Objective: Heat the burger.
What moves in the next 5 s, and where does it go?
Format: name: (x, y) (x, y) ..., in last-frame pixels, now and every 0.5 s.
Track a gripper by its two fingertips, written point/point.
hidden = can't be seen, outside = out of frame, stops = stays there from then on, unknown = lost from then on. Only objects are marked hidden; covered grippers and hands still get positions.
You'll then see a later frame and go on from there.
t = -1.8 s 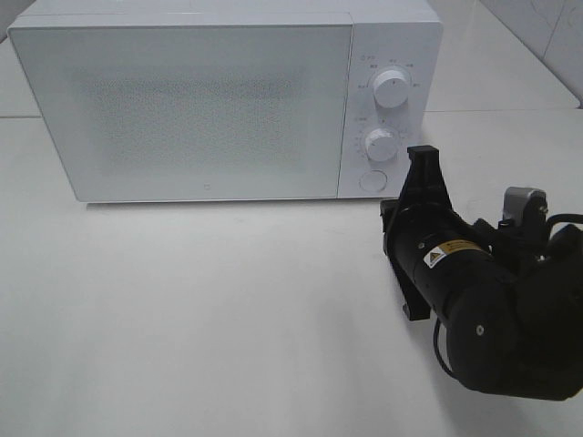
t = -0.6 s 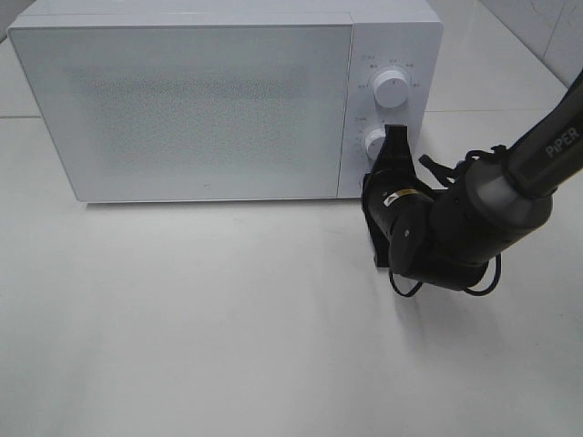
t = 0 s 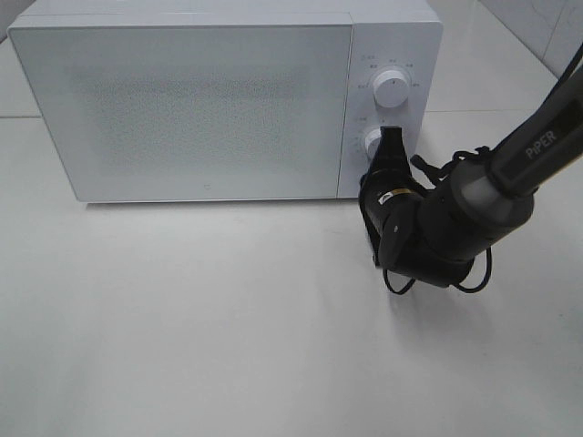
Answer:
white microwave door: (189, 113) (165, 149) (141, 185) (128, 193) stops
right gripper: (373, 178)/(372, 184) (372, 178)/(371, 183) (372, 178)/(371, 183) (369, 178)/(369, 183) (350, 191)/(353, 197) (332, 205)/(337, 210) (339, 315)/(347, 322) (402, 365)/(411, 372) (435, 335)/(423, 325) (461, 284)/(421, 253) (442, 246)/(391, 214)

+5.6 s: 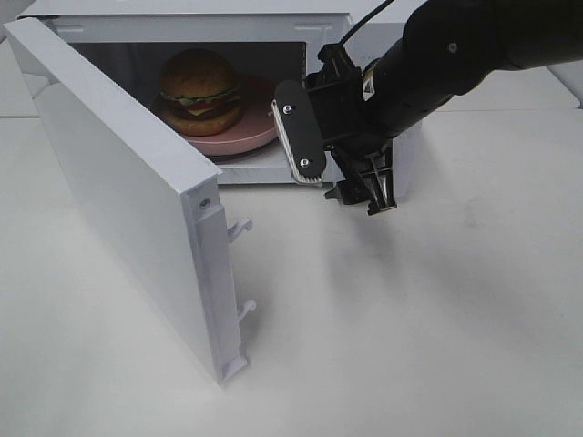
pink plate: (221, 116) (221, 116) (221, 116) (221, 116) (221, 116) (222, 116) (225, 116) (228, 116) (224, 123) (220, 127) (216, 130)
burger: (200, 93) (200, 93) (200, 93) (200, 93) (200, 93) (201, 93) (204, 92) (206, 92) (203, 100) (197, 104) (191, 104)
right gripper: (381, 209)/(332, 195) (339, 200)/(295, 181) (304, 195)/(266, 178) (282, 189)/(249, 171) (267, 191)/(241, 173) (257, 192)/(236, 171) (255, 193)/(235, 165) (252, 194)/(235, 159) (254, 172)/(237, 156) (257, 166)/(243, 156) (262, 169)/(251, 157)

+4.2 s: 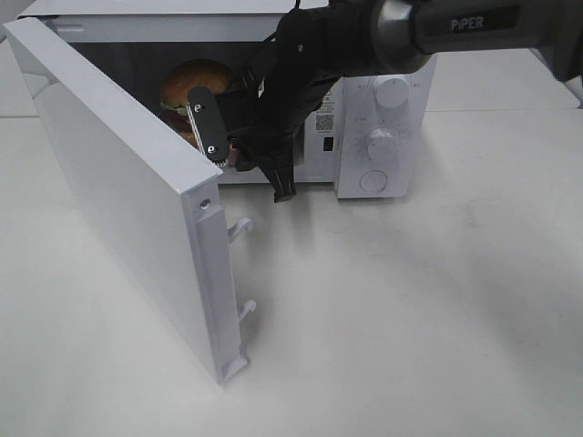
pink plate: (223, 126) (219, 128) (217, 134) (227, 151) (268, 165) (309, 178) (363, 190) (446, 194) (558, 184) (573, 177) hidden
burger: (201, 104) (195, 104) (192, 108) (202, 128) (244, 138) (285, 147) (332, 153) (405, 148) (513, 132) hidden hidden
right gripper: (255, 164)/(238, 155) (259, 167)/(246, 156) (265, 173)/(255, 161) (276, 192)/(270, 180) (320, 219)/(312, 204) (364, 247)/(354, 227) (412, 274)/(403, 251) (490, 289)/(481, 264) (578, 283)/(576, 255) outside outside

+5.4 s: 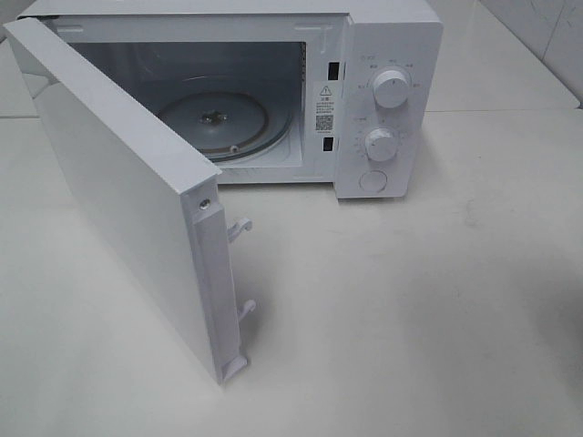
right gripper: outside (581, 357)/(578, 341) (579, 362)/(574, 346) (576, 368)/(570, 350) (564, 350)/(566, 329) (558, 316)/(545, 300) outside outside outside outside outside

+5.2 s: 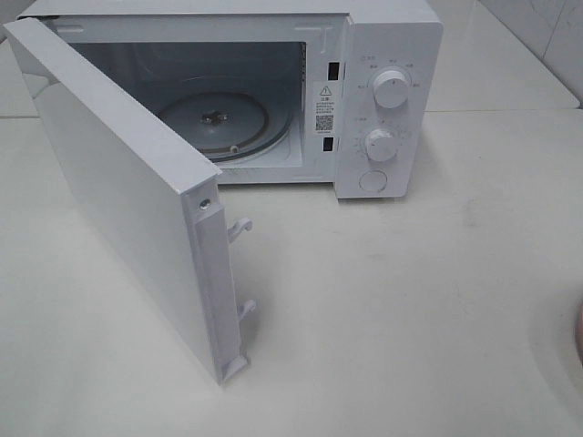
white microwave door: (128, 193) (128, 193) (128, 193) (128, 193) (128, 193) (128, 193) (131, 191) (139, 187) (180, 151) (189, 121) (189, 114)
left gripper: outside outside outside outside outside outside outside (90, 179)/(78, 140) (165, 164)/(148, 127) (236, 137)/(212, 108) (295, 127)/(267, 107)

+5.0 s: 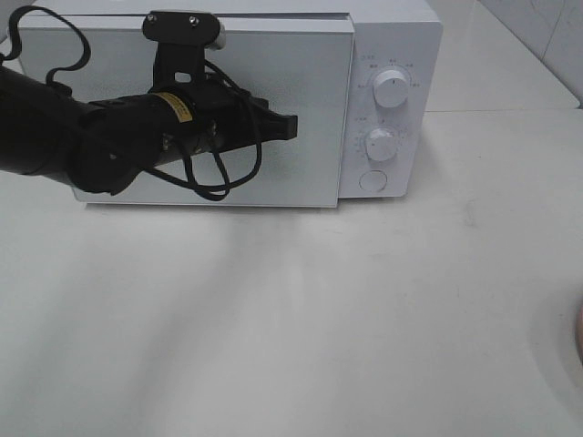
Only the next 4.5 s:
left gripper: (295, 127)/(267, 107) (307, 124)/(275, 109) (312, 130)/(276, 127) (277, 192)/(219, 192) (192, 243)/(95, 219) (116, 236)/(11, 222) outside outside outside outside

